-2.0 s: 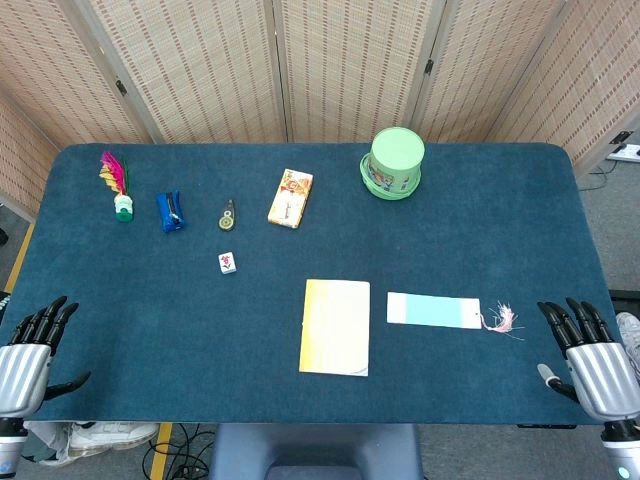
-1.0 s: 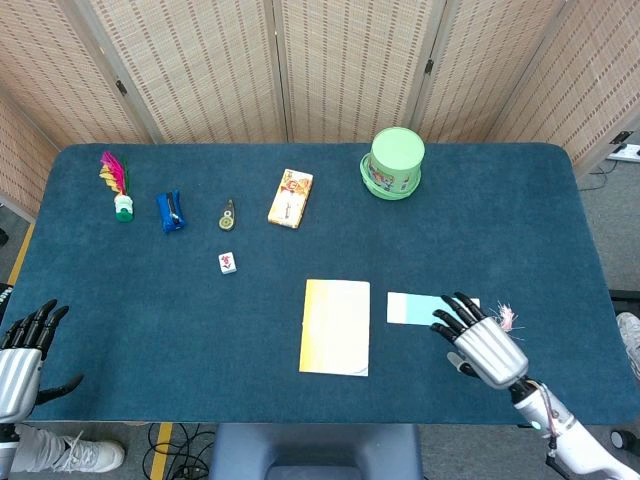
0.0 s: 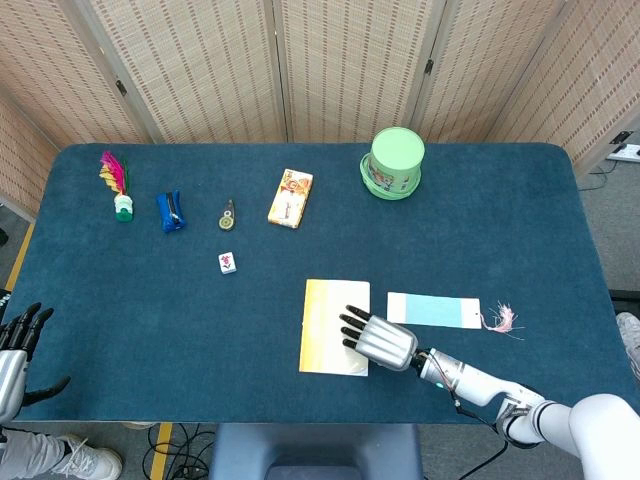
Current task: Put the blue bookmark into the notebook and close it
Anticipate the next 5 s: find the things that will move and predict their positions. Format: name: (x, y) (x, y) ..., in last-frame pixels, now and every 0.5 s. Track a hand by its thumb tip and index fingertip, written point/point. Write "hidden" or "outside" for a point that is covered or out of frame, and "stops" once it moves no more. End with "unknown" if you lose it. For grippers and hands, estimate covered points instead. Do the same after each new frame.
yellow and white notebook: (335, 327) (332, 325) (325, 322) (322, 319) (318, 315) (317, 311) (328, 314) (354, 327) (352, 330) (339, 329) (325, 319)
left robot hand: (70, 377)/(53, 309) (68, 378)/(51, 309) (66, 379)/(48, 311) (64, 380)/(45, 312) (62, 379)/(43, 311) (60, 378)/(41, 310) (64, 376)/(44, 308) (72, 375)/(53, 306) (68, 378)/(49, 309) (60, 381)/(39, 312) (59, 381)/(38, 313)
right robot hand: (361, 350)/(343, 342) (355, 350)/(338, 342) (347, 351)/(331, 343) (342, 351)/(326, 343) (339, 349)/(323, 340) (339, 345)/(323, 334) (356, 343)/(340, 329) (382, 350)/(368, 336) (345, 360)/(326, 348) (294, 363)/(273, 354) (270, 345)/(249, 334)

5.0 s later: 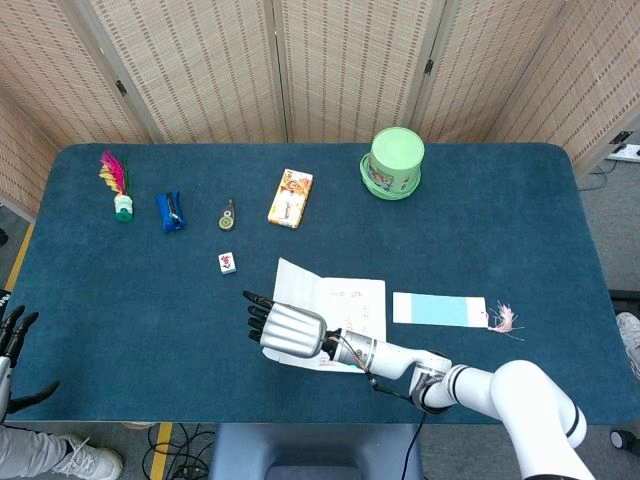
blue bookmark with pink tassel: (441, 310) (441, 310) (441, 310) (441, 310) (441, 310) (441, 310) (441, 310) (441, 311) (432, 298) (398, 264) (357, 261)
left robot hand: (59, 381)/(38, 313) (56, 382)/(35, 314) (66, 381)/(47, 312) (79, 380)/(64, 311) (83, 382)/(71, 313) (84, 382)/(71, 314) (82, 383)/(69, 314) (80, 383)/(67, 315) (78, 384)/(64, 315) (75, 385)/(60, 316) (71, 387)/(56, 318)
right robot hand: (270, 345)/(249, 334) (250, 328)/(210, 310) (336, 293)/(304, 261) (420, 319)/(398, 273) (447, 329)/(431, 285) (447, 329)/(432, 289) (445, 327)/(430, 290) (445, 327)/(430, 291) (437, 313)/(420, 279) (410, 279)/(387, 247) (372, 271)/(341, 246)

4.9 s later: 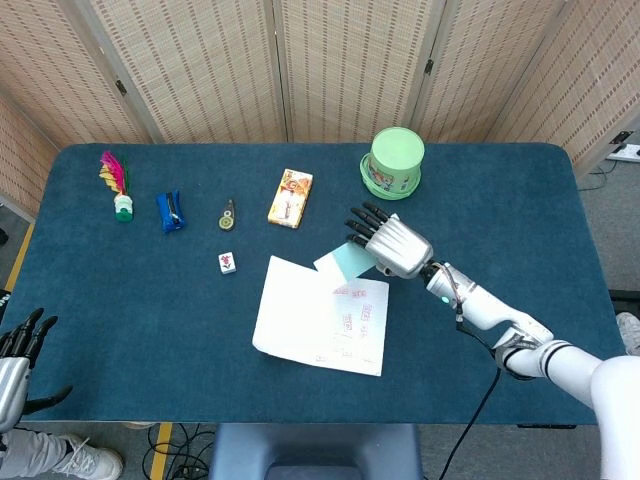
blue bookmark with pink tassel: (361, 254) (344, 291) (341, 319) (342, 320) (342, 321) (342, 322) (342, 322) (342, 322) (342, 322) (339, 322) (335, 322)
right robot hand: (378, 265)/(346, 237) (351, 294)/(323, 284) (345, 320)/(319, 318) (343, 322)/(318, 321) (343, 322)/(314, 319) (355, 306)/(321, 294) (379, 300)/(360, 288) (392, 295)/(377, 284) (387, 292)/(373, 282) (376, 290)/(363, 279) (371, 294)/(350, 277)

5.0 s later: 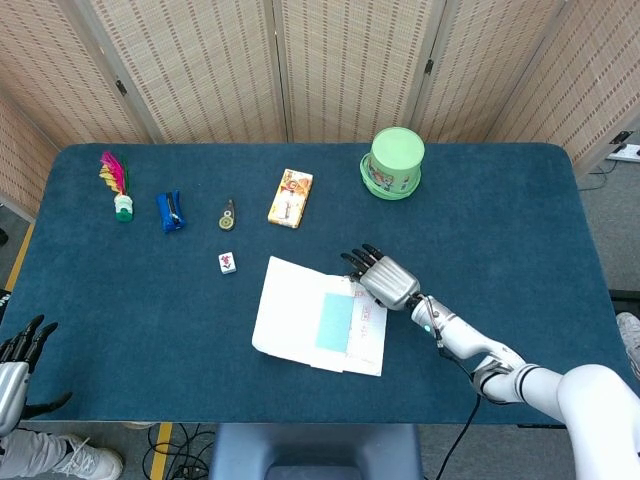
left robot hand: (72, 392)/(57, 323) (73, 392)/(59, 323) (71, 394)/(57, 325) (72, 394)/(58, 325) (73, 394)/(59, 325) (76, 394)/(62, 325) (74, 395)/(61, 326) (73, 392)/(60, 323) (94, 362)/(87, 295) (154, 330)/(167, 270) (198, 316)/(220, 262)
right robot hand: (371, 294)/(350, 277) (349, 347)/(319, 329) (342, 359)/(314, 345) (344, 360)/(317, 345) (345, 364)/(318, 350) (352, 382)/(326, 372) (350, 380)/(326, 370) (348, 379)/(324, 369) (398, 337)/(377, 318) (468, 314)/(446, 279) (489, 315)/(469, 272)

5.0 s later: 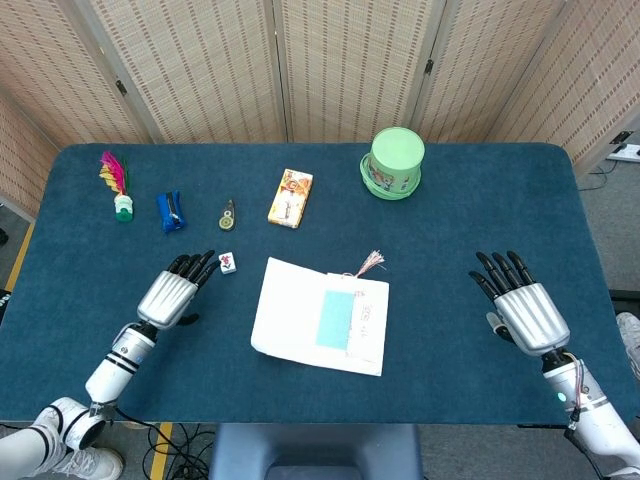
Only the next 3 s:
yellow and white notebook: (320, 318) (320, 318) (336, 318) (351, 322) stops
left robot hand: (198, 316)/(220, 262) (245, 329)/(267, 273) (291, 346)/(322, 284) (339, 354)/(372, 295) (271, 330)/(291, 267) (192, 320)/(194, 255) (134, 328)/(121, 260)
right robot hand: (489, 315)/(469, 272) (501, 308)/(484, 265) (518, 300)/(503, 256) (523, 299)/(511, 253) (528, 313)/(515, 264) (540, 332)/(527, 280) (553, 348)/(542, 294)

